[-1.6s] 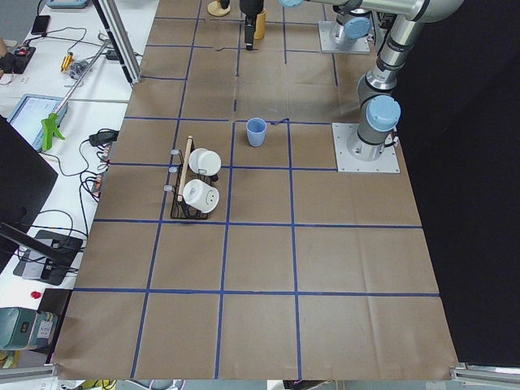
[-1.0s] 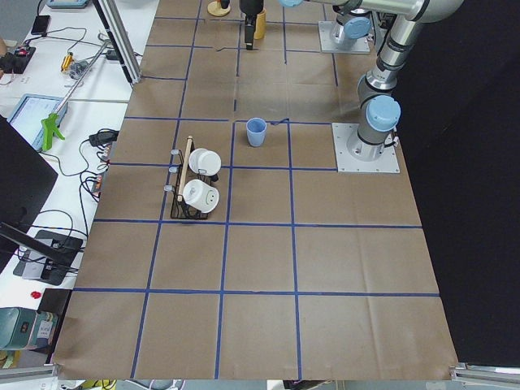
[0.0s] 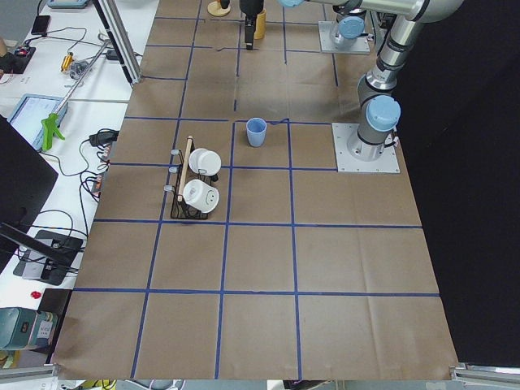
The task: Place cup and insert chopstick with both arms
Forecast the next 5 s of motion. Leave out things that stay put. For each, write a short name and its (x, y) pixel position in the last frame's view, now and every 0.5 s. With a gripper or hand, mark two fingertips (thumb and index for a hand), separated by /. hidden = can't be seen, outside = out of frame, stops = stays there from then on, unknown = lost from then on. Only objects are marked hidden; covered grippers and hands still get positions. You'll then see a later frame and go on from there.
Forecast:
light blue cup: (256, 132) (256, 132) (256, 132) (256, 132) (256, 132) (256, 132) (256, 132) (252, 131) (248, 112) (243, 86) (239, 74)
robot's left gripper: (250, 51)/(252, 34) (250, 51)/(252, 34) (251, 51)/(253, 34) (251, 61)/(252, 44) (255, 98)/(257, 80) (255, 121)/(257, 104) (254, 127)/(255, 116) (253, 122)/(253, 121) (246, 100)/(246, 99) (241, 70)/(241, 70) (235, 64)/(235, 63)
robot's right gripper: outside outside (247, 7)/outside (245, 7)/outside (242, 3)/(242, 2) outside outside outside outside stops

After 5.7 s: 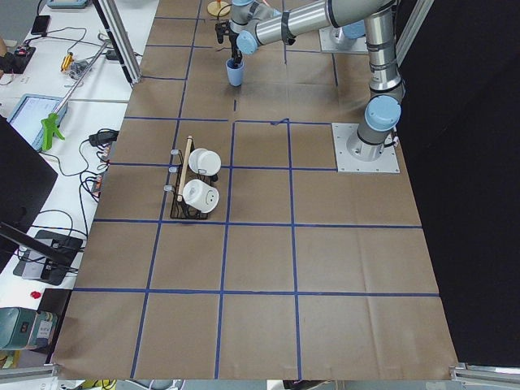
pink chopstick: hidden hidden hidden hidden hidden (226, 24) (225, 38) (224, 52) (227, 61) stops
human hand: outside (6, 47)/(10, 45) (18, 35)/(24, 34) (34, 19)/(43, 21) outside outside outside outside outside outside outside
robot's left gripper: (235, 64)/(233, 53) (242, 58)/(242, 43) (250, 59)/(255, 43) (255, 59)/(256, 43) stops
robot's right gripper: outside outside outside outside outside (206, 12)/(206, 11) (205, 26)/(205, 25) (210, 38)/(210, 36) (208, 35)/(210, 24) (215, 0)/outside outside

